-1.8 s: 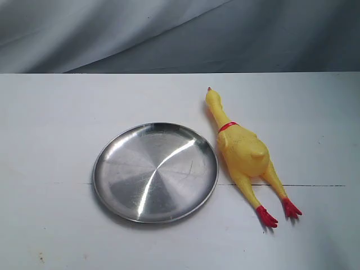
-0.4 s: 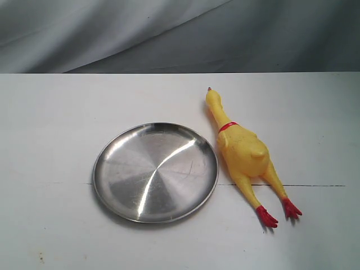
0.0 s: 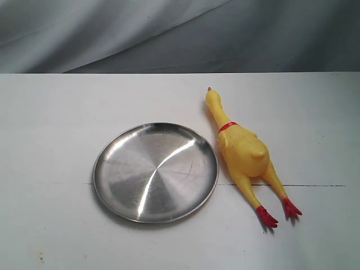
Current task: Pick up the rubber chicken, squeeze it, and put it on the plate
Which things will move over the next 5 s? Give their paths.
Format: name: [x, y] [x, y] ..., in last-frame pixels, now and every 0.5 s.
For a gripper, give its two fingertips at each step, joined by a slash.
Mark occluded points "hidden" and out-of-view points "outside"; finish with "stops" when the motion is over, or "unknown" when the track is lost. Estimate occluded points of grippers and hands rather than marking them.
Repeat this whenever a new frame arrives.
yellow rubber chicken: [245, 153] [245, 153] [245, 153] [245, 153] [245, 153] [245, 153] [245, 153] [245, 153] [245, 153] [245, 153] [245, 144]
robot's left gripper: outside outside outside outside outside [38, 112]/[38, 112] [72, 86]/[72, 86] [63, 104]/[82, 101] [58, 115]/[86, 112] stops
robot's right gripper: outside [348, 141]/[348, 141] [294, 152]/[294, 152] [282, 153]/[282, 153] [274, 169]/[274, 169] [256, 187]/[256, 187] [256, 190]/[261, 188] [233, 199]/[260, 192] [235, 200]/[262, 194] [232, 195]/[258, 189] [238, 196]/[255, 193]

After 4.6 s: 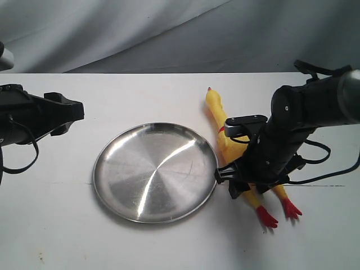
yellow rubber chicken: [245, 153] [245, 142] [246, 131] [240, 109] [223, 100] [200, 108] [177, 119] [169, 120] [157, 124] [150, 124] [147, 123]
robot's left gripper: [58, 113]/[86, 110] [58, 113]/[86, 110] [58, 110]/[86, 108] [59, 105]/[86, 98] [59, 100]/[99, 86] [86, 132]/[125, 92] [92, 120]/[128, 76] [120, 137]/[147, 97] [125, 123]/[151, 86] [121, 126]/[149, 95] [116, 120]/[143, 90]
robot's right gripper: [232, 196]/[258, 191] [241, 196]/[252, 193] [245, 187]/[250, 186] [246, 136]/[250, 135] [213, 143]/[217, 141] [194, 154]/[197, 152] [180, 162]/[182, 160] [170, 163]/[172, 162] [159, 168]/[161, 166] [150, 168]/[152, 166] [150, 174]/[152, 172]

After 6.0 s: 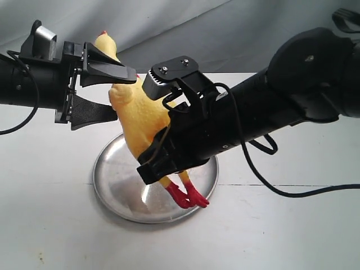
yellow rubber chicken: [143, 119] [133, 117] [129, 115] [124, 113] [124, 112] [125, 109] [125, 112] [125, 110] [125, 110] [125, 113] [127, 108]
robot's left gripper: [120, 115]/[138, 79] [119, 118]/[138, 84] [120, 120]/[138, 88] [121, 120]/[139, 88] [127, 109]/[135, 95] [128, 107]/[134, 95] [123, 115]/[140, 86] [128, 110]/[135, 98] [128, 109]/[134, 99] [124, 115]/[140, 88] [129, 106]/[135, 96]
robot's right gripper: [143, 162]/[145, 161] [133, 161]/[135, 159] [133, 160]/[135, 158] [131, 161]/[133, 159] [132, 158]/[133, 156] stops

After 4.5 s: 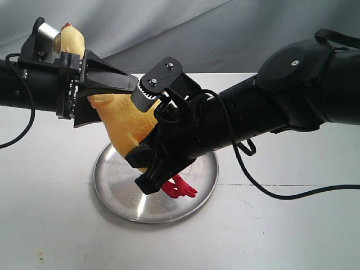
yellow rubber chicken: [125, 113] [127, 108] [127, 107] [126, 113] [163, 90] [164, 113] [165, 136] [168, 155] [176, 154] [181, 154] [181, 154]
robot's left gripper: [124, 115]/[140, 88] [129, 106]/[135, 96] [129, 105]/[135, 97] [125, 111]/[140, 86] [115, 126]/[133, 111] [101, 95]/[101, 95] [30, 38]/[30, 38] [25, 69]/[25, 69] stops
robot's right gripper: [131, 159]/[133, 157] [131, 158]/[133, 156] [131, 158]/[133, 156] [131, 159]/[133, 157] [157, 129]/[159, 127] [167, 155]/[169, 154] [166, 174]/[167, 173] [169, 190]/[171, 188] [155, 201]/[183, 178] [169, 165]/[201, 149] [221, 122]/[229, 116]

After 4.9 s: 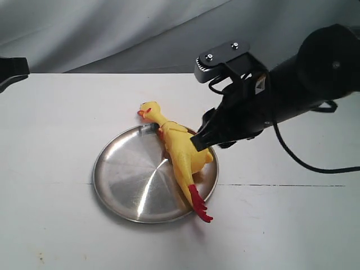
robot's left gripper: [25, 68]/[25, 68] [6, 56]/[6, 56] outside outside outside outside outside outside outside outside outside
robot's right gripper: [200, 138]/[220, 126] [253, 37]/[253, 37] outside stops

